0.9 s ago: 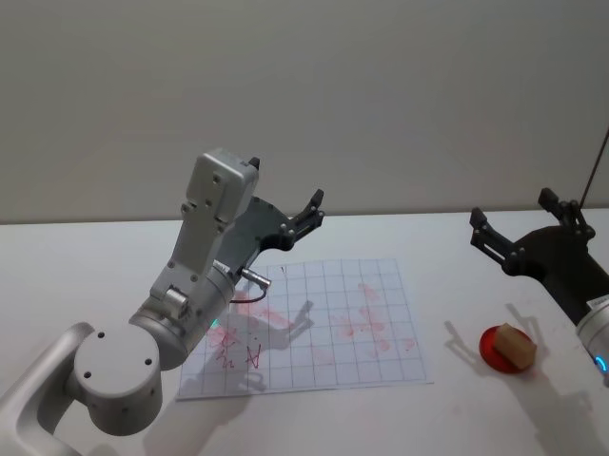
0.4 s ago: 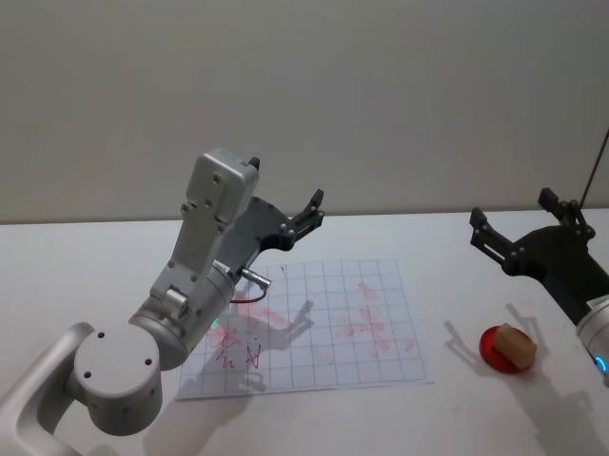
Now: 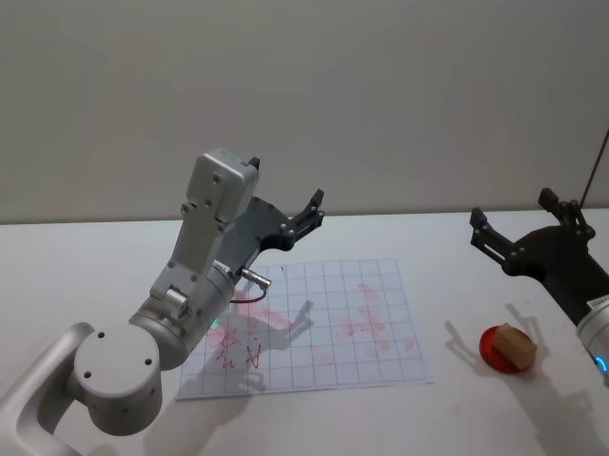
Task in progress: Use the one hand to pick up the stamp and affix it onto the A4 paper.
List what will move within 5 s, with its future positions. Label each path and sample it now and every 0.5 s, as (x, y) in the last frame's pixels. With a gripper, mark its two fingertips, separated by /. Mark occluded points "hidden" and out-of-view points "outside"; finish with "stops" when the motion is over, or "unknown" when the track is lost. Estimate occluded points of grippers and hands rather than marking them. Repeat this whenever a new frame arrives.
brown rectangular stamp: (515, 347) (515, 347) (515, 347) (515, 347) (515, 347) (509, 341) (478, 314) (448, 287) (409, 275) (373, 298) (364, 318)
robot's right gripper: (475, 218)/(540, 198) (500, 252)/(563, 233) (525, 315)/(585, 296) (510, 349)/(565, 328) (494, 358)/(546, 335) (499, 355)/(527, 341) (505, 348)/(517, 342) (464, 300)/(476, 294) (398, 278)/(408, 271) (365, 307)/(374, 299) (359, 327)/(367, 319)

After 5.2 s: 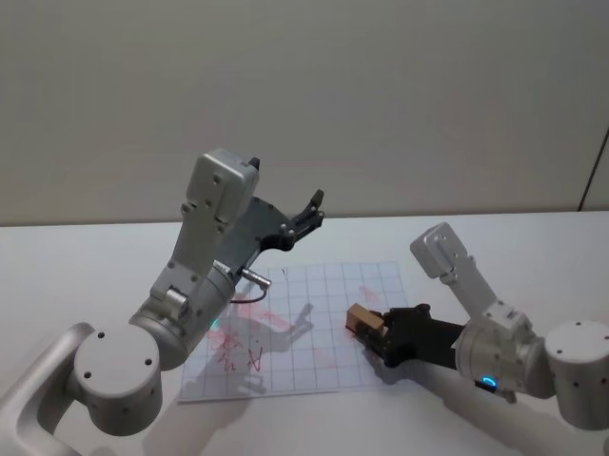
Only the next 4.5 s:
brown rectangular stamp: (364, 323) (367, 320) (388, 259) (469, 278) (513, 304) (525, 329) (513, 333) (511, 337) stops
robot's right gripper: (362, 334)/(370, 326) (364, 329)/(373, 321) (387, 265)/(397, 257) (472, 275)/(484, 268) (515, 320)/(527, 314) (520, 341)/(532, 334) (502, 341)/(517, 332) (485, 347)/(521, 325) (471, 318)/(520, 290) (467, 253)/(526, 229)

